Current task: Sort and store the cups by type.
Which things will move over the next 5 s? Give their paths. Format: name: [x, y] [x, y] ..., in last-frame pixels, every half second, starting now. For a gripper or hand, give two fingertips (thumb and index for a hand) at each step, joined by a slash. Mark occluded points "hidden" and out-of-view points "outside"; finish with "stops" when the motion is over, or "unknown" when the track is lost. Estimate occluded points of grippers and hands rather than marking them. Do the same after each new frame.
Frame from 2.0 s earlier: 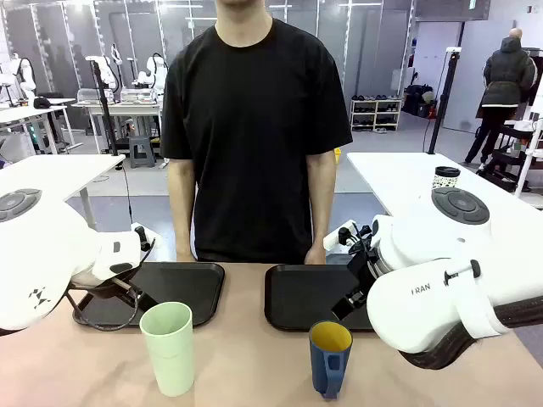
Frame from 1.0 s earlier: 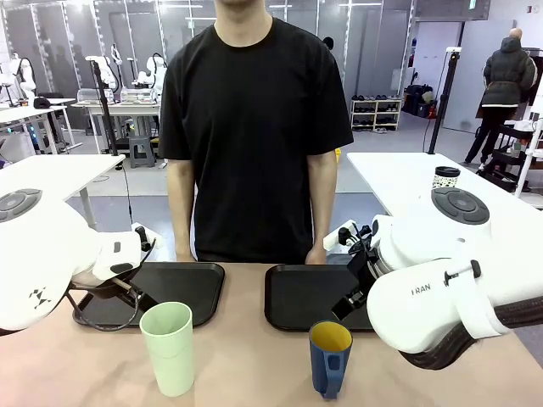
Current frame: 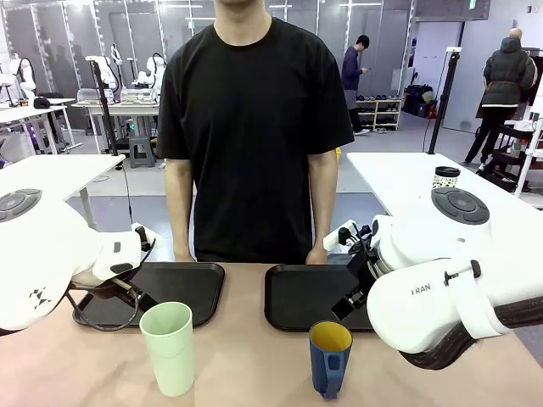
hand on the left: [195, 273]/[187, 284] [195, 273]/[187, 284] [195, 273]/[187, 284] [195, 273]/[187, 284] [195, 273]/[187, 284] [195, 273]/[187, 284] [187, 240]/[177, 250] [162, 168]/[148, 166] [197, 212]/[180, 240] [204, 223]/[186, 257] [208, 224]/[184, 256]
hand on the right: [306, 273]/[313, 285] [306, 273]/[313, 285] [306, 273]/[313, 285] [306, 273]/[313, 285] [306, 273]/[313, 285] [306, 273]/[313, 285] [307, 273]/[314, 285] [304, 269]/[309, 279] [299, 260]/[301, 266] [300, 259]/[301, 266] [309, 265]/[312, 275]
robot's left gripper: [157, 314]/[130, 295] [152, 297]/[124, 280] [150, 237]/[116, 220] [152, 234]/[117, 214] [121, 262]/[86, 247] [98, 290]/[64, 280] stops
robot's right gripper: [366, 293]/[338, 313] [371, 272]/[342, 294] [386, 205]/[351, 229] [388, 201]/[352, 226] [415, 237]/[380, 255] [416, 265]/[382, 276] stops

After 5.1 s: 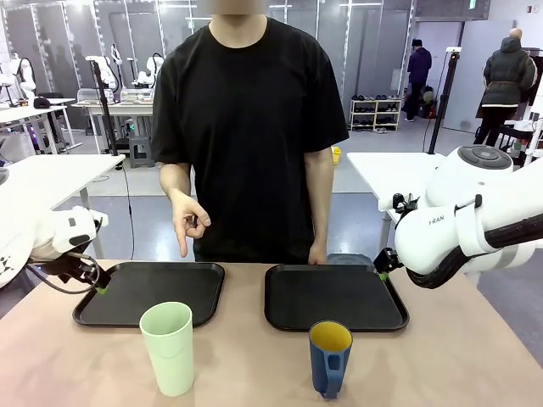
robot's left gripper: [103, 289]/[70, 278] [84, 313]/[73, 287] [64, 319]/[64, 288] [73, 315]/[72, 285] [79, 311]/[95, 277] [92, 299]/[107, 265] [86, 266]/[103, 233] [73, 269]/[94, 236] [85, 276]/[104, 242] [94, 295]/[117, 262] [93, 293]/[116, 261]

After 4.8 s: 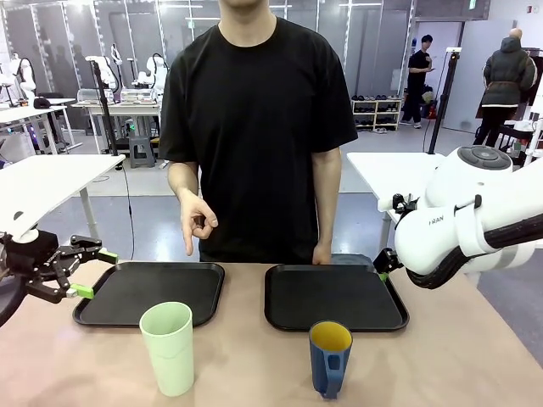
robot's left gripper: [94, 294]/[117, 261] [97, 296]/[120, 264] [110, 325]/[141, 292] [117, 344]/[150, 313] [129, 350]/[162, 320] [130, 350]/[163, 320] [136, 358]/[170, 328] [150, 360]/[183, 330] [153, 363]/[188, 333] [151, 366]/[190, 336] [154, 375]/[194, 346]

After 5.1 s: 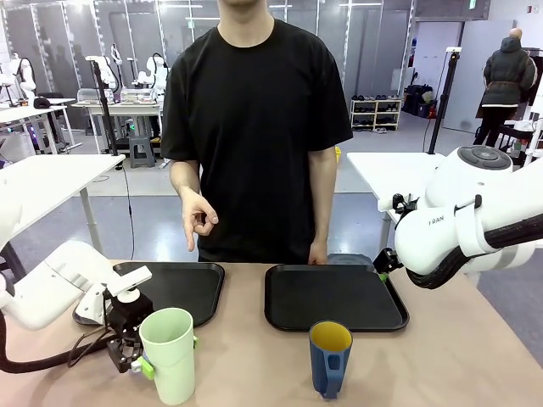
light green cup: [170, 354] [168, 356] [165, 358] [161, 350] [137, 311] [128, 296] [131, 299] [131, 299] [131, 299] [131, 299] [145, 293]
hand on the left: [216, 221]/[191, 251] [210, 231]/[191, 254] [202, 247]/[191, 260] [199, 269]/[193, 280] [199, 270]/[193, 281] [202, 270]/[195, 282] [202, 270]/[195, 282] [200, 270]/[193, 282] [198, 270]/[191, 282] [191, 271]/[185, 282] [189, 272]/[183, 283]
hand on the right: [310, 269]/[314, 279] [309, 269]/[313, 279] [309, 269]/[313, 280] [307, 270]/[312, 281] [308, 270]/[312, 280] [311, 269]/[316, 279] [311, 269]/[316, 279] [309, 257]/[314, 263] [285, 210]/[298, 240] [277, 212]/[294, 243] [276, 218]/[294, 247]
robot's left gripper: [155, 375]/[195, 346] [156, 376]/[197, 347] [163, 378]/[188, 362] [151, 369]/[188, 343] [132, 328]/[161, 300] [127, 311]/[152, 284] [129, 315]/[155, 287] [129, 315]/[155, 287] [129, 315]/[155, 287] [129, 315]/[155, 287] [142, 311]/[165, 284]

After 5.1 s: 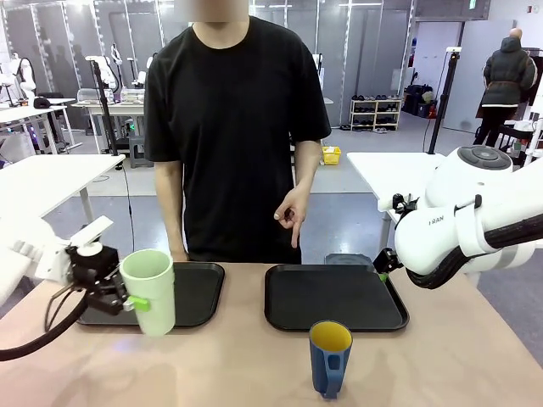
light green cup: [150, 291] [208, 267] [247, 256] [256, 256] [265, 258] [290, 258] [305, 262] [305, 266] [305, 269] stops
hand on the left: [189, 272]/[183, 283] [195, 272]/[189, 283] [199, 271]/[193, 282] stops
robot's left gripper: [152, 306]/[174, 279] [217, 275]/[233, 251] [260, 267]/[272, 244] [259, 267]/[271, 244] [269, 271]/[280, 248] [296, 270]/[304, 247] [315, 272]/[318, 250] [315, 275]/[316, 255] [316, 276]/[315, 257] stops

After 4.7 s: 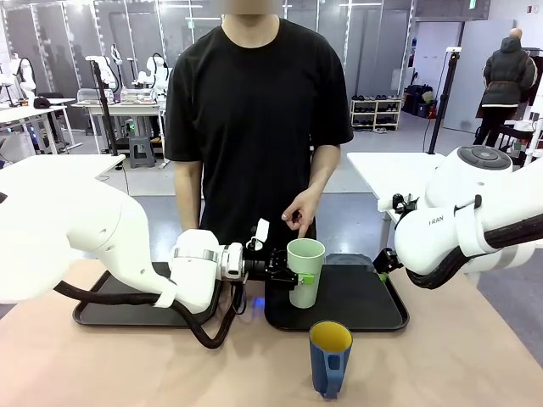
light green cup: [305, 272] [305, 272] [305, 272] [302, 272] [300, 272] [295, 273] stops
hand on the right: [283, 218]/[298, 249] [283, 218]/[298, 249] [283, 218]/[298, 249] [307, 243]/[315, 259] [319, 263]/[323, 272] [315, 265]/[319, 275] [311, 267]/[316, 277] stops
robot's left gripper: [315, 280]/[314, 261] [315, 279]/[313, 260] [314, 281]/[312, 262] [310, 280]/[307, 261] [301, 280]/[299, 262] [291, 285]/[290, 266] [273, 288]/[272, 268] [256, 289]/[254, 268] [254, 289]/[252, 266] [254, 289]/[252, 267] [241, 291]/[242, 268]

